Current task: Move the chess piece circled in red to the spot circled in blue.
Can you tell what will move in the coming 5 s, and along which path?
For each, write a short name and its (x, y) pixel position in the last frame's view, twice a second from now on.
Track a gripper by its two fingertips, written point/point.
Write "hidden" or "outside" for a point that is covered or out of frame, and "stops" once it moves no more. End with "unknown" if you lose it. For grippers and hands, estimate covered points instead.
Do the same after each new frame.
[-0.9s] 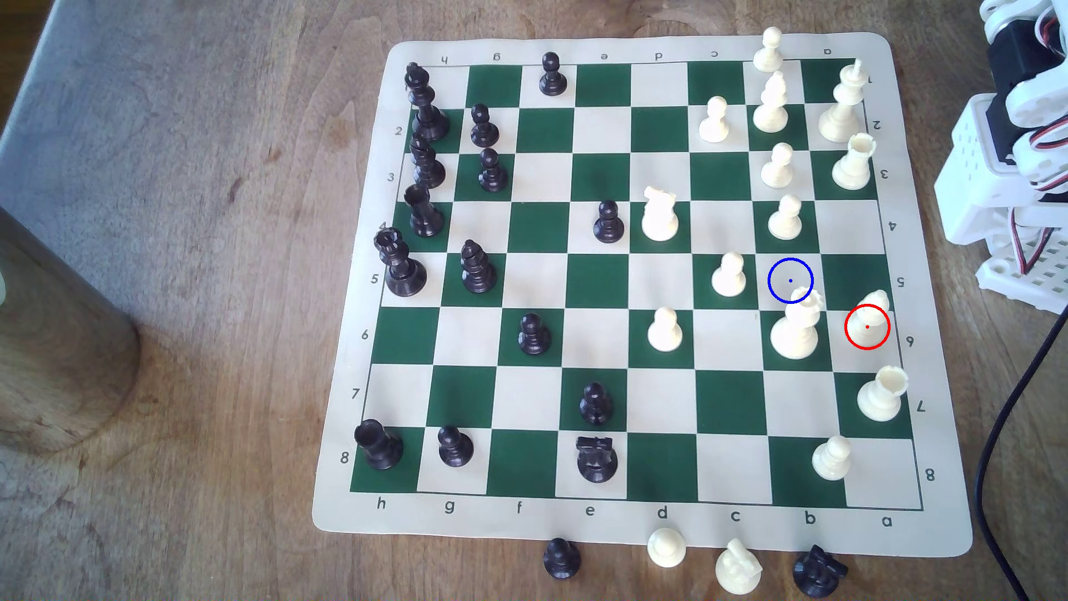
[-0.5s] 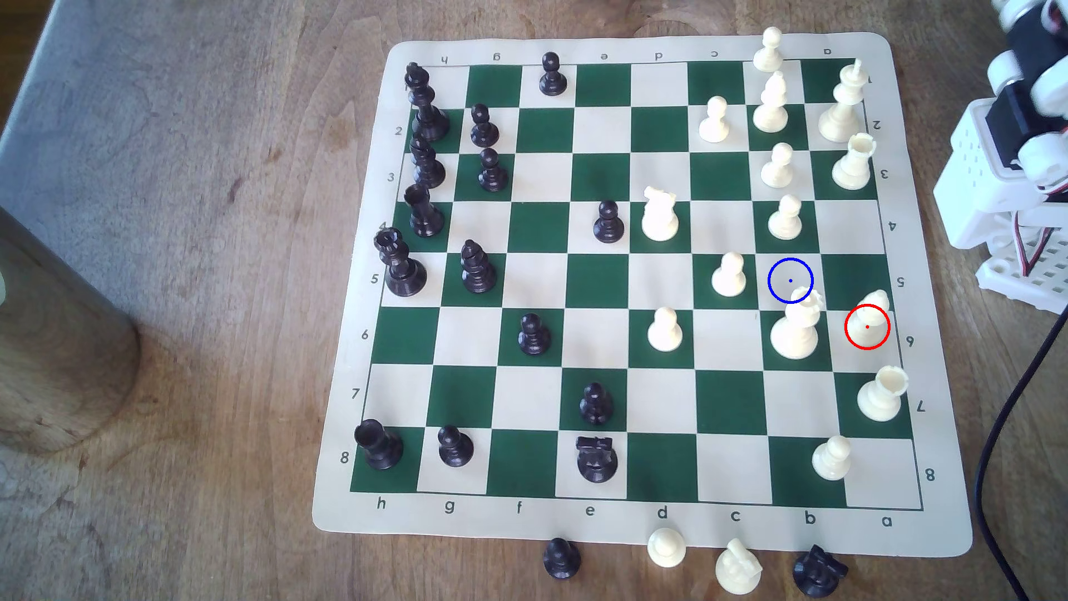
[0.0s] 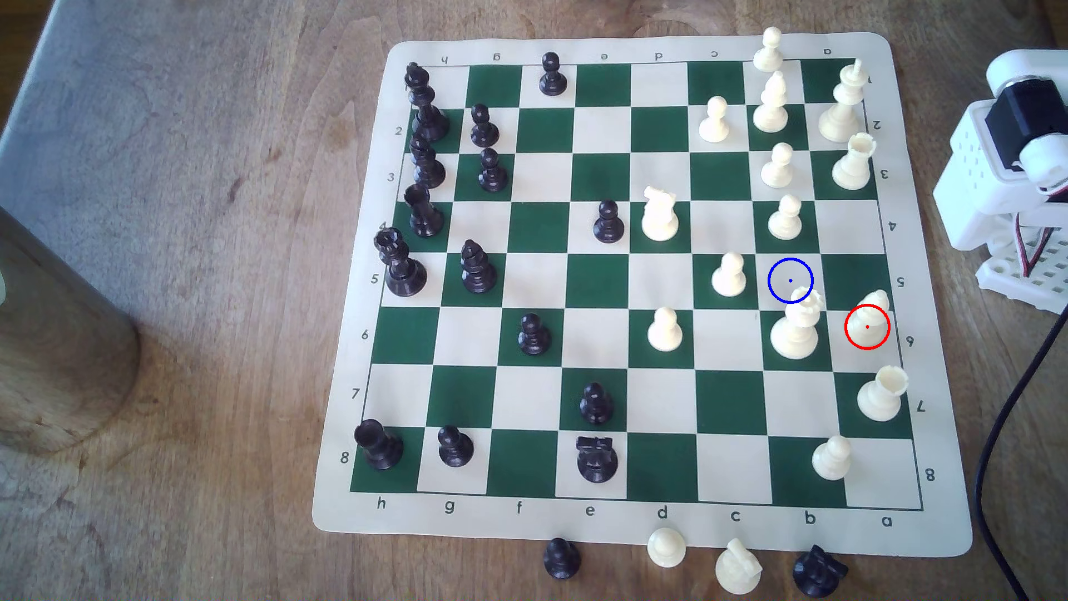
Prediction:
white chess bishop: (869, 321) (869, 321) (869, 321) (869, 321) (869, 321) (869, 321) (869, 321) (869, 322) (879, 287) (846, 281) (813, 276)
gripper: outside outside (906, 167)/(906, 167) (888, 231)/(885, 253) (873, 263)/(869, 293) (883, 288)/(883, 324) (871, 302)/(870, 336) (871, 307)/(871, 320) (887, 274)/(888, 286) (811, 204)/(808, 214) (799, 240)/(796, 250)

